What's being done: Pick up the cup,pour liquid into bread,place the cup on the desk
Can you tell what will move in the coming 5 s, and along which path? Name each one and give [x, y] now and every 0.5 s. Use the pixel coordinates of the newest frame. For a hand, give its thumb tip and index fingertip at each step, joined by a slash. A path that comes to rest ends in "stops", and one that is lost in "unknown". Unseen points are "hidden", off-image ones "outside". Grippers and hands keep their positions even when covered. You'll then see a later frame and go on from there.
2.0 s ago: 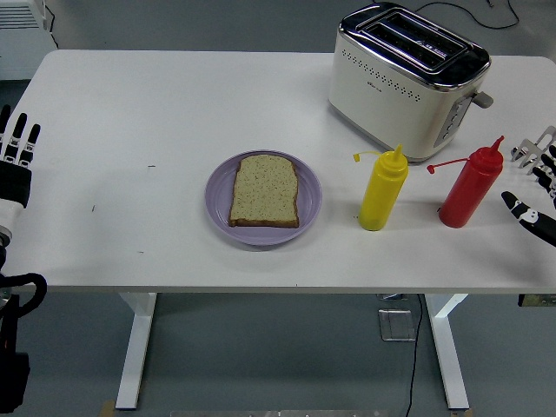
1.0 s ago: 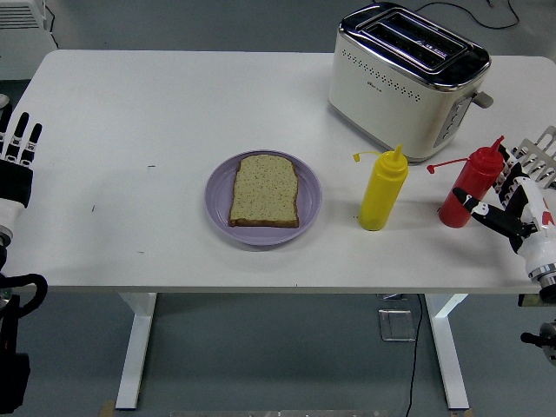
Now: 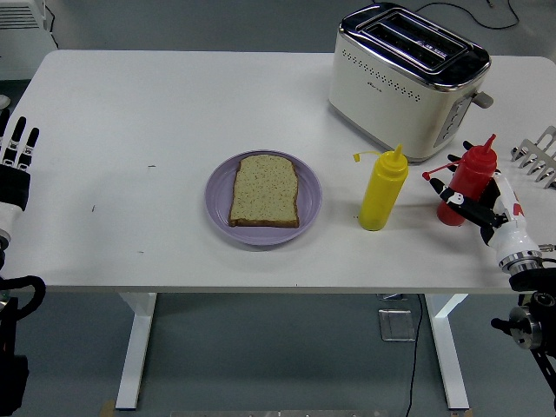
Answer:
red squeeze bottle: [467, 183] [467, 183] [480, 181] [496, 163] [517, 100] [476, 39] [406, 22] [375, 17] stops
right robot hand: [432, 180]/[464, 142] [439, 173]/[452, 150] [457, 169]/[462, 155] [474, 151]/[477, 137] [488, 95]/[489, 76] [447, 50]/[444, 32] [399, 46]/[390, 32] [380, 43]/[368, 33] stops

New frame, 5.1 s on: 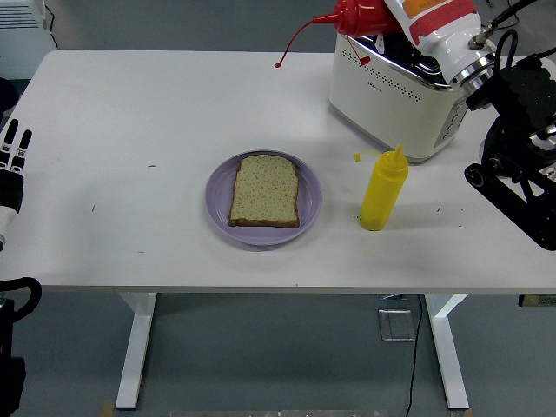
red squeeze bottle: [373, 16] [481, 4] [518, 23] [522, 49] [534, 72] [539, 106] [534, 151] [514, 166] [483, 169] [466, 174] [463, 177]
right robot hand: [378, 40]/[366, 33] [458, 7]/[461, 6] [498, 4]/[501, 0] [507, 22]/[508, 8] [518, 48]/[518, 32] [524, 85]/[526, 68] [516, 137]/[521, 119] [493, 152]/[495, 138] [462, 155]/[463, 142] [444, 161]/[446, 148] [441, 164]/[443, 152]

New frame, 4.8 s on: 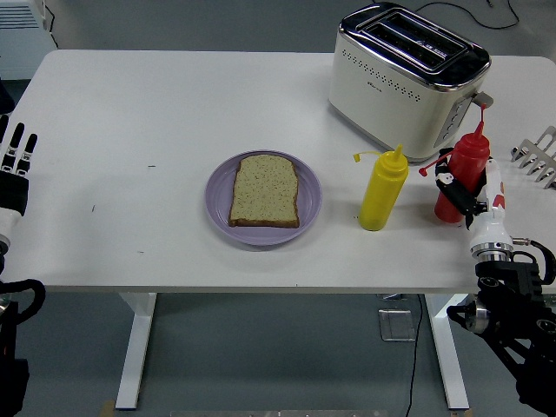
red squeeze bottle: [462, 176] [464, 177] [466, 179] [467, 182] [466, 185] [467, 186] stops
right robot hand: [440, 163]/[442, 151] [443, 164]/[444, 152] [444, 166]/[446, 154] [444, 171]/[445, 159] [442, 179]/[444, 160] [440, 182]/[457, 151] [443, 179]/[478, 145] [448, 182]/[487, 147] [450, 188]/[494, 155] [458, 197]/[501, 161] [490, 202]/[536, 165]

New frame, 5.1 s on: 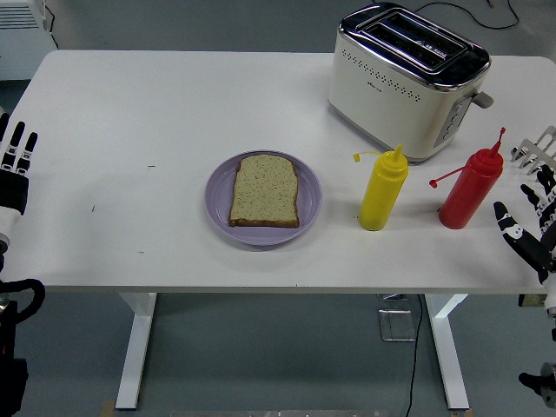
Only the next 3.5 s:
robot's right hand: [517, 188] outside outside outside outside outside outside outside

